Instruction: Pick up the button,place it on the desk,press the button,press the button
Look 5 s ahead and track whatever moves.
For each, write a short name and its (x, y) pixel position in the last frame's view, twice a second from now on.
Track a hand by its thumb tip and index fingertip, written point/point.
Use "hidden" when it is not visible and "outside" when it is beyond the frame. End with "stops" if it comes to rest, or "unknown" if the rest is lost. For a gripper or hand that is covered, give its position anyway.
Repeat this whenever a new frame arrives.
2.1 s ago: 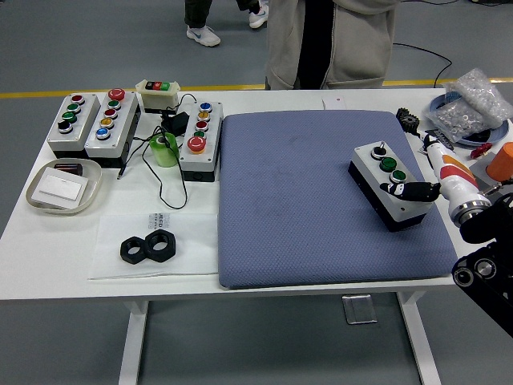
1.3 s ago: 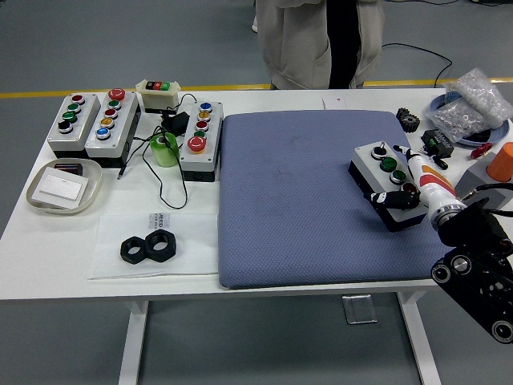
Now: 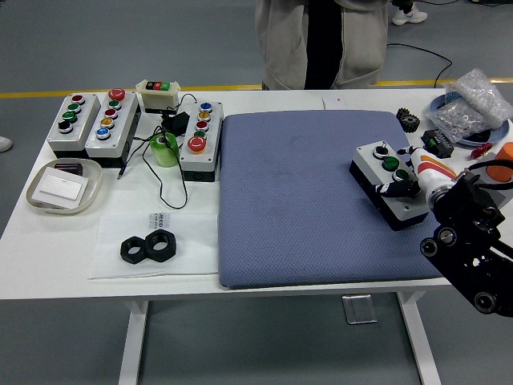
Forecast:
grey four-button control box: (391, 184) (393, 185) (366, 199) (340, 208) (333, 217) (337, 221) (341, 221) stops
white five-fingered robot hand: (373, 189)/(398, 152) (375, 189)/(399, 156) (355, 208)/(362, 167) (337, 225)/(325, 176) (335, 232)/(317, 188) (339, 238)/(319, 194) (344, 238)/(322, 192) (349, 234)/(324, 183) (355, 230)/(325, 170) (374, 198)/(365, 124) (392, 195)/(379, 165)

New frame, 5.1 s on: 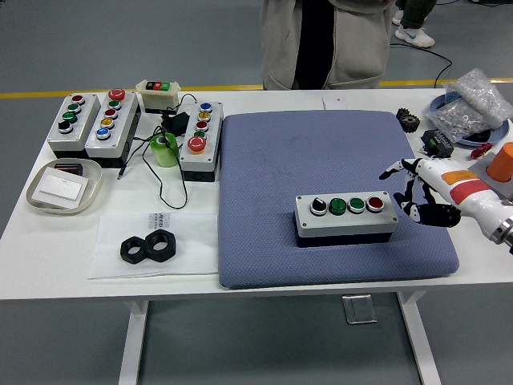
white five-fingered robot hand: (395, 196)/(380, 178) (391, 209)/(374, 196) (392, 219)/(377, 202) (385, 212)/(367, 194) (376, 209)/(356, 193) (371, 219)/(353, 204) (374, 214)/(357, 195) (382, 184)/(364, 163) (416, 140)/(426, 78) outside (494, 133)/(506, 106)

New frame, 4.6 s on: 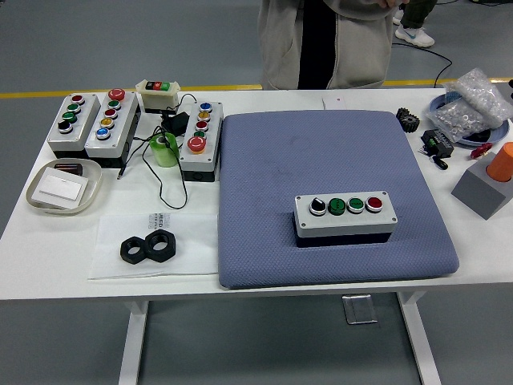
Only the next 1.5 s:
white five-fingered robot hand: outside (494, 133)/(506, 106) (486, 140)/(497, 115) (482, 150)/(491, 125)
human hand: outside (402, 2)/(419, 8) (367, 64)/(381, 77) (338, 172)/(348, 195)

